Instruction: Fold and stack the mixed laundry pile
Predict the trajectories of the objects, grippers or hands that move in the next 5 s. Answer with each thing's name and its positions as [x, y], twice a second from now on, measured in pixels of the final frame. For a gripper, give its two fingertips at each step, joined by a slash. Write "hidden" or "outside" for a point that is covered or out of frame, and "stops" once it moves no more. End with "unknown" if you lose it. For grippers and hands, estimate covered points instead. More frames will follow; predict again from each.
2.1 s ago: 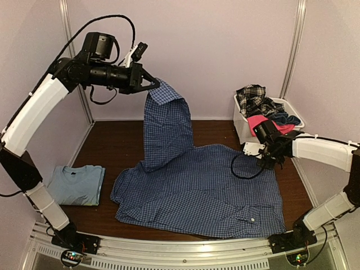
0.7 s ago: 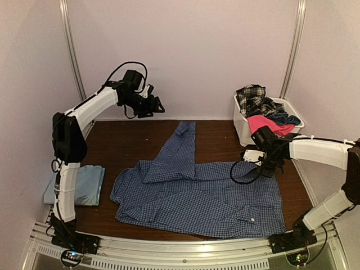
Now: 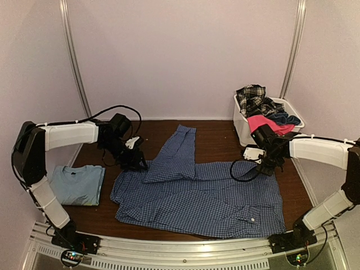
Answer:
robot's left gripper: [139, 170]/[147, 169] [146, 174]/[153, 173] [147, 175]/[154, 175] [149, 181]/[151, 180] [149, 150]/[149, 150] [145, 160]/[145, 160] [141, 170]/[142, 170] [141, 179]/[141, 179] [141, 181]/[141, 181] [141, 160]/[148, 160] [152, 167]/[157, 167]
robot's right gripper: [264, 166]/[264, 166] [265, 168]/[265, 168] [265, 168]/[265, 168] [265, 168]/[265, 168] [269, 166]/[269, 166] [268, 186]/[268, 186] [265, 192]/[265, 192] [270, 189]/[270, 189] [269, 193]/[269, 193] [263, 178]/[271, 162] [241, 185]/[247, 179]

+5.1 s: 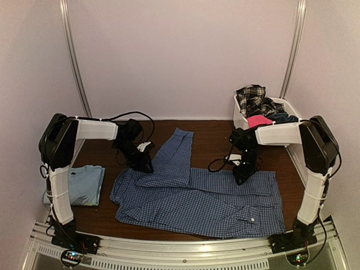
blue checked shirt: [196, 195] [189, 187] [187, 185] [187, 185] [187, 185] [187, 186] [189, 189] stops
robot's left gripper: [149, 172]/[152, 172] [135, 166]/[141, 165] [148, 119]/[156, 118] [154, 136]/[163, 136] [162, 140]/[164, 141] [159, 133]/[159, 133] [169, 170]/[169, 170] [152, 176]/[158, 187] [141, 167]/[150, 174] [140, 165]/[149, 172] [132, 159]/[142, 165]
robot's right gripper: [238, 185]/[244, 180] [228, 172]/[234, 168] [234, 128]/[250, 122] [235, 124]/[250, 120] [233, 129]/[246, 125] [227, 133]/[237, 133] [226, 148]/[235, 151] [209, 169]/[218, 168] [188, 195]/[193, 188] [183, 198]/[187, 189] [182, 199]/[182, 198]

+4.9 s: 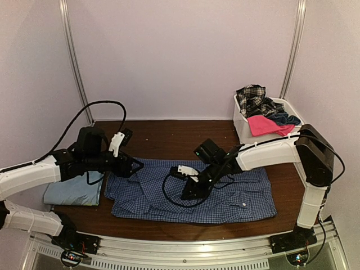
robot's left gripper: [133, 159]/[143, 165] [128, 158]/[139, 163] [128, 154]/[139, 158] [129, 155]/[140, 159] [126, 155]/[138, 159] [123, 158]/[135, 160] [123, 158]/[134, 160] [122, 160]/[133, 162] [122, 160]/[133, 162] [121, 160]/[132, 162] [125, 155]/[134, 158]
robot's right gripper: [182, 200]/[182, 197] [182, 198]/[182, 198] [184, 223]/[184, 223] [195, 216]/[195, 216] [186, 196]/[186, 196] [205, 167]/[205, 167] [224, 176]/[224, 176] [237, 170]/[237, 170] [238, 166]/[238, 166] [244, 172]/[244, 172] [239, 167]/[248, 166]

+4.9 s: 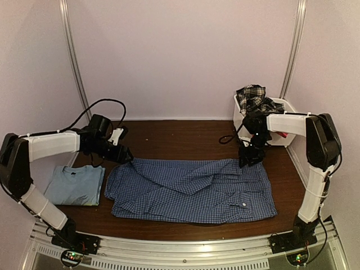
robot's left gripper: [123, 157]/[133, 159] [164, 169]/[170, 180] [189, 177]/[193, 190] [200, 177]/[204, 191] [200, 181]/[201, 184] [196, 180]/[197, 182] [180, 162]/[186, 172] [169, 156]/[175, 161] [178, 161]/[184, 164] [177, 161]/[182, 164] [164, 158]/[171, 161]
robot's right gripper: [240, 167]/[249, 166] [234, 169]/[243, 171] [232, 169]/[241, 172] [235, 169]/[243, 172] [238, 171]/[238, 171] [241, 166]/[241, 166] [244, 169]/[252, 170] [233, 161]/[241, 163] [235, 164]/[243, 165] [237, 169]/[237, 169] [245, 169]/[245, 169]

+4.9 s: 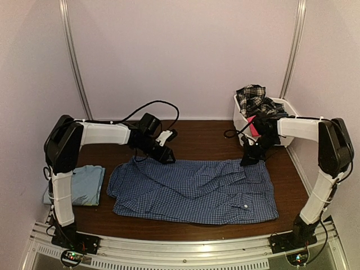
blue checked shirt: [192, 191] [192, 191] [191, 189] [191, 188] [191, 188] [192, 186] [187, 185] [186, 184] [191, 186] [176, 184] [175, 183]
robot's left gripper: [168, 159]/[175, 162] [156, 158]/[164, 161] [147, 164]/[153, 167] [147, 157]/[154, 160] [133, 150]/[142, 150] [136, 157]/[143, 156] [143, 140]/[151, 139] [134, 155]/[143, 156] [139, 172]/[147, 172] [156, 141]/[163, 141] [144, 170]/[152, 171]
robot's right gripper: [241, 165]/[241, 165] [245, 174]/[254, 175] [239, 165]/[249, 165] [234, 179]/[242, 178] [232, 171]/[240, 171] [232, 176]/[241, 176] [226, 187]/[233, 187] [219, 156]/[226, 157] [221, 182]/[225, 182] [197, 185]/[203, 186] [190, 171]/[196, 172]

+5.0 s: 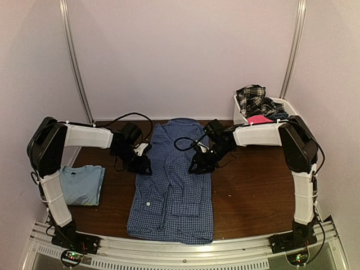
blue checked shirt: [175, 183] [181, 171] [180, 170] [180, 170] [180, 172] [180, 174] [181, 174] [183, 152] [185, 146] stops
robot's left gripper: [143, 173]/[151, 174] [152, 158]/[160, 159] [126, 125]/[144, 126] [123, 187]/[135, 187] [126, 203]/[134, 202] [141, 210]/[141, 210] [145, 200]/[145, 200] [158, 152]/[158, 151] [165, 142]/[165, 142] [162, 140]/[162, 140] [149, 130]/[158, 125]
robot's right gripper: [190, 172]/[196, 173] [200, 159]/[205, 161] [211, 108]/[226, 111] [204, 180]/[216, 184] [203, 204]/[215, 209] [203, 211]/[203, 211] [207, 202]/[207, 202] [206, 154]/[206, 154] [208, 145]/[208, 145] [206, 134]/[208, 136] [207, 114]/[216, 124]

